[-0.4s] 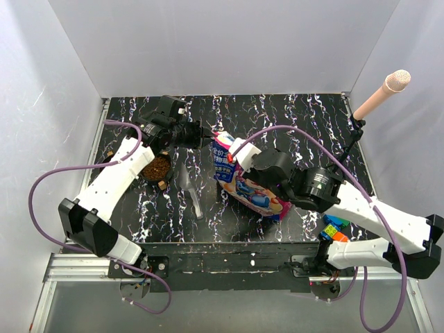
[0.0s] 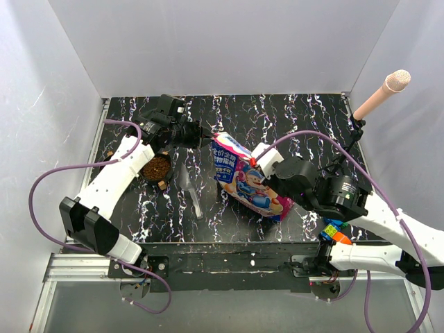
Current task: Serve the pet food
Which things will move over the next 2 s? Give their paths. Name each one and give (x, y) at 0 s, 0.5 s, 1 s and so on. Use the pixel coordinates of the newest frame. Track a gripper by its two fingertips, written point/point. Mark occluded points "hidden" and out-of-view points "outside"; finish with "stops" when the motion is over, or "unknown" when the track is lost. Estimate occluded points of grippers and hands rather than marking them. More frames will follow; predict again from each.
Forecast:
robot's left gripper: (214, 138)/(214, 137) (213, 139)/(213, 134) (201, 139)/(201, 113) (149, 72)/(155, 41) (136, 78)/(148, 49)
robot's right gripper: (272, 173)/(272, 173) (276, 182)/(285, 172) (272, 161)/(294, 141) (316, 78)/(359, 73) (308, 78)/(351, 69)

